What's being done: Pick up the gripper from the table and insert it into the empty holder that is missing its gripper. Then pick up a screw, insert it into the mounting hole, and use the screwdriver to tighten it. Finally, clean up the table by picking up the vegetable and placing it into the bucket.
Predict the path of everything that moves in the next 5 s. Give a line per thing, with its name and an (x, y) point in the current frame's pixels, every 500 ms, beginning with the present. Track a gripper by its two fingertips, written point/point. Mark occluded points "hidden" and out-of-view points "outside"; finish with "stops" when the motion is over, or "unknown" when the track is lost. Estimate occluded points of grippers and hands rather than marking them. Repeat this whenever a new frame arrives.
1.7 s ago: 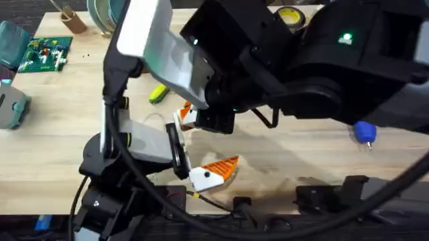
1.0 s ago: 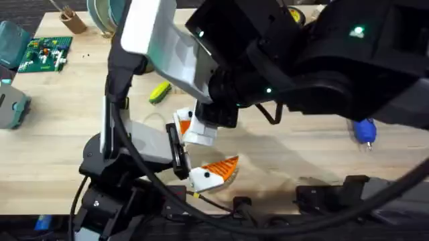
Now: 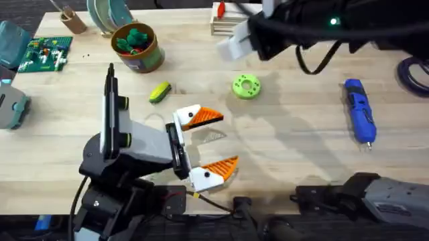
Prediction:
blue electric screwdriver: (361, 112) (361, 112) (361, 112) (361, 112) (361, 112) (361, 112) (361, 112) (361, 112) (360, 112) (359, 111) (359, 98)
small black screw: (190, 114) (193, 123) (195, 132) stops
left gripper: (223, 117)/(239, 156) (226, 125)/(235, 147) (229, 132)/(231, 138) stops
right gripper: (227, 50)/(249, 10) (289, 34)/(314, 5) (351, 18)/(379, 1) (359, 36)/(392, 25) (354, 62)/(392, 56) (349, 88)/(392, 87) (339, 96)/(380, 97) (337, 99)/(377, 102) (340, 99)/(374, 102) (344, 99)/(371, 101) (348, 83)/(372, 84)

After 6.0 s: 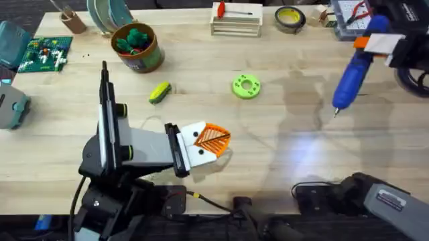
blue electric screwdriver: (359, 64) (368, 40) (335, 32) (272, 35) (220, 36) (197, 44) (191, 52) (178, 64) (178, 66) stops
right gripper: (355, 44)/(375, 43) outside outside (272, 1)/(288, 0) (208, 14)/(217, 0) (177, 32)/(193, 11) (170, 46)/(187, 24) (159, 63)/(174, 39) (158, 63)/(174, 39) (157, 65)/(173, 42) (157, 67)/(172, 44)

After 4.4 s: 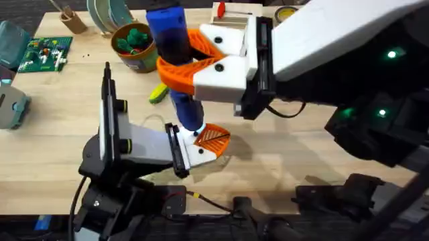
blue electric screwdriver: (178, 67) (178, 69) (178, 69) (189, 49) (215, 39) (262, 43) (287, 48) (283, 54) stops
left gripper: (230, 134)/(231, 136) (230, 133)/(231, 135) (230, 133)/(231, 135) (229, 133)/(230, 135) (229, 133)/(230, 135) (229, 133)/(230, 135) (229, 133)/(230, 135) (229, 133)/(230, 135) (229, 133)/(230, 135) (228, 130)/(231, 138) (224, 119)/(236, 150)
right gripper: (157, 64)/(173, 42) (157, 67)/(172, 44) (157, 67)/(172, 44) (169, 41)/(186, 18) (197, 31)/(213, 11) (247, 39)/(260, 26) (273, 48)/(282, 34) (267, 64)/(271, 37) (262, 72)/(271, 28) (263, 55)/(280, 13) (268, 21)/(289, 0)

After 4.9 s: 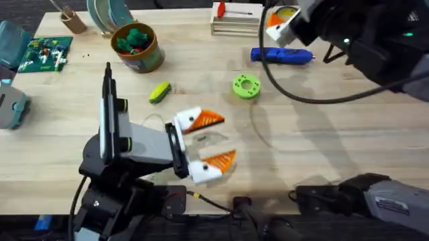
yellow and green toy corn: (160, 92) (160, 92) (160, 92) (160, 92) (160, 92) (160, 92) (160, 92) (161, 93) (157, 76) (147, 47) (144, 44)
left gripper: (225, 120)/(236, 150) (222, 115)/(237, 150) (198, 105)/(223, 135) (140, 87)/(187, 97) (137, 77)/(189, 81) (132, 82)/(185, 85) (135, 87)/(183, 90) (147, 92)/(177, 94) (150, 76)/(164, 77) (140, 47)/(154, 48) (136, 43)/(151, 44)
right gripper: (267, 24)/(288, 0) (270, 11)/(292, 0) (270, 4)/(296, 0) (269, 6)/(298, 0) (268, 16)/(303, 0) (267, 19)/(305, 0) (267, 19)/(305, 0) (267, 19)/(305, 0) (267, 20)/(306, 0) (267, 22)/(309, 1) (267, 23)/(311, 3)

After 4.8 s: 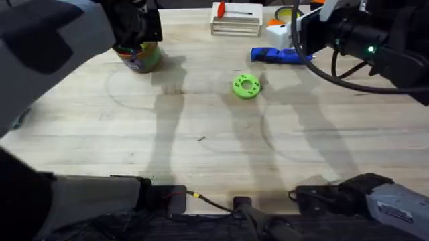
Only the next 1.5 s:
left gripper: (137, 44)/(151, 45) (135, 42)/(149, 43) (132, 46)/(151, 46) (115, 31)/(156, 28)

